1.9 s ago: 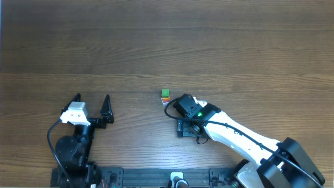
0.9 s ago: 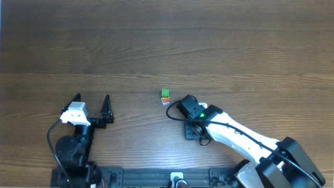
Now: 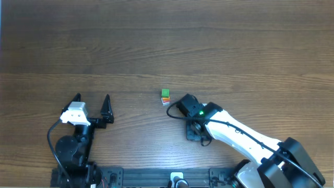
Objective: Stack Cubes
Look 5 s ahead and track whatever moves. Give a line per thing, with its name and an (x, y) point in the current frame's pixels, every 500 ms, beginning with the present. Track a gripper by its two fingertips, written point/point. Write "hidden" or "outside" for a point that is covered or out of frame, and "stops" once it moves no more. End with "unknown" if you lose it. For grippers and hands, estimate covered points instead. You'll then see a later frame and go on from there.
robot's right gripper: (196, 135)/(200, 134) (174, 102)/(178, 102) (164, 96)/(169, 95) (163, 93)/(167, 93) (164, 92)/(168, 92) (163, 93)/(167, 93) (161, 92)/(169, 92) (152, 92)/(177, 92) (151, 68)/(177, 66) (220, 39)/(253, 42) (243, 80)/(272, 88)

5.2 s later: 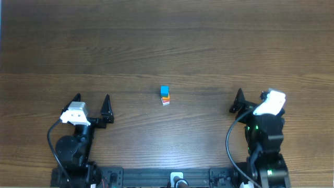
robot's right gripper: (241, 90)/(268, 98) (238, 96)/(266, 102) (228, 101)/(256, 102) (227, 101)/(255, 100) (226, 102)/(254, 100) (226, 102)/(254, 100) (226, 102)/(254, 100) (226, 102)/(254, 100) (228, 101)/(256, 100) (224, 97)/(253, 92) (218, 100)/(245, 93)

